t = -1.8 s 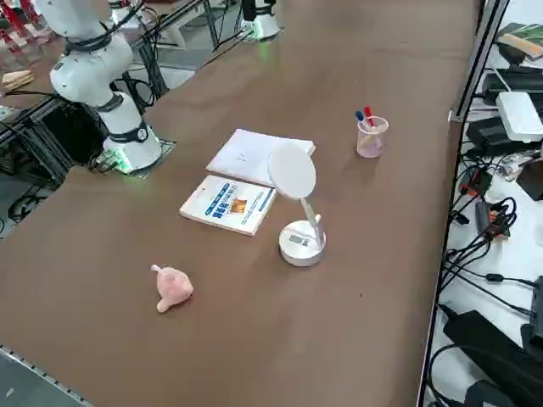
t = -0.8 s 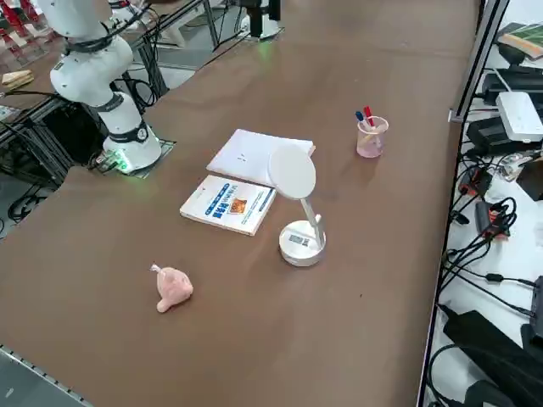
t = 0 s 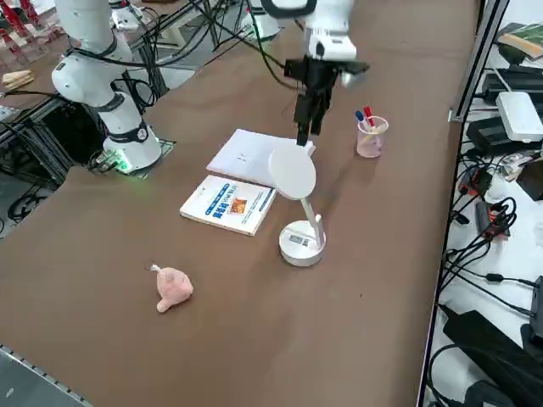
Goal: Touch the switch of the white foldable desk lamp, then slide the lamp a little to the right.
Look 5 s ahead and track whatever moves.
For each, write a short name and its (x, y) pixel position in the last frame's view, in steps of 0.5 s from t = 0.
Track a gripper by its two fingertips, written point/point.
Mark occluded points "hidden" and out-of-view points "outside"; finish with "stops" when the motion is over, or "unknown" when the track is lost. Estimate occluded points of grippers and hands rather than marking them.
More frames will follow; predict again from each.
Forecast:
gripper: (301, 145)/(315, 134) (299, 187)/(310, 178) (300, 211)/(308, 202) (300, 217)/(308, 207) (300, 220)/(308, 210) (300, 225)/(308, 214) (301, 226)/(309, 215) (301, 225)/(310, 213) (300, 224)/(309, 211) (302, 225)/(312, 212) (305, 226)/(314, 212)

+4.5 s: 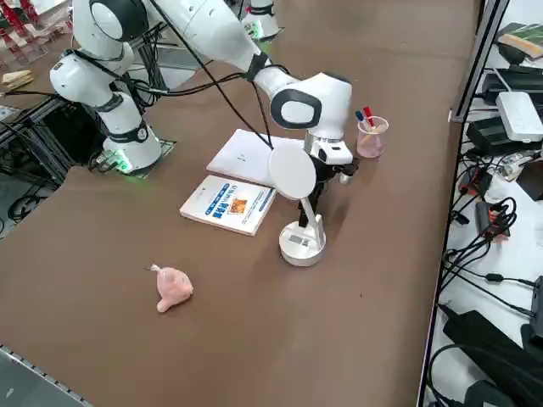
gripper: (302, 225)/(312, 212) (305, 226)/(314, 212) (305, 226)/(315, 212) (308, 221)/(317, 207) (310, 206)/(316, 194) (321, 207)/(315, 197) (332, 209)/(311, 199) (335, 213)/(308, 204) (333, 218)/(306, 208) (331, 227)/(303, 217) (331, 230)/(304, 221)

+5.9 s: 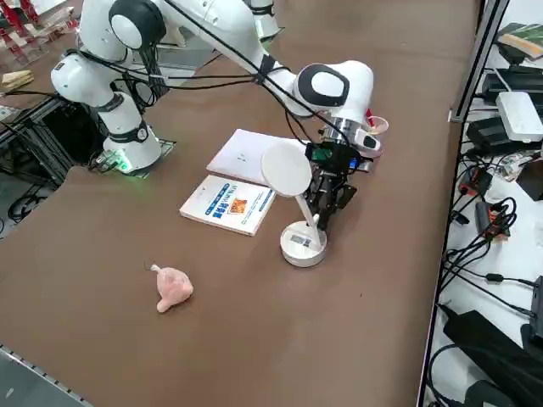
white foldable desk lamp: (295, 203) (279, 193) (259, 191) (237, 210) (237, 212) (237, 215) stops
gripper: (319, 229)/(313, 227) (305, 222)/(300, 219) (279, 227)/(276, 224) (256, 248)/(254, 243) (252, 249)/(251, 245) (249, 252)/(248, 246) (257, 257)/(251, 234) (295, 230)/(283, 210) (323, 140)/(311, 127) (290, 40)/(289, 29) outside

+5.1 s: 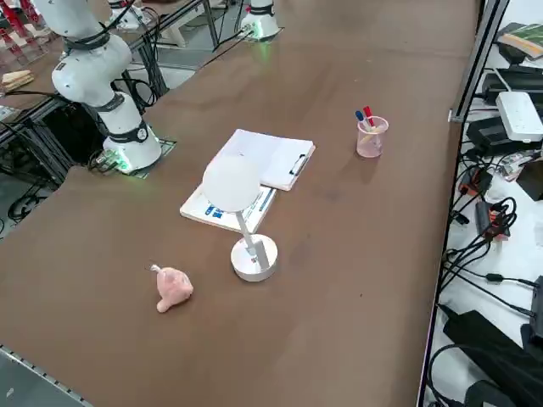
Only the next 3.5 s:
gripper: outside (246, 12)/outside (258, 11)/outside (253, 10)/outside (240, 14)/(264, 0) (234, 29)/(261, 13) (236, 43)/(263, 26) (239, 47)/(265, 30)

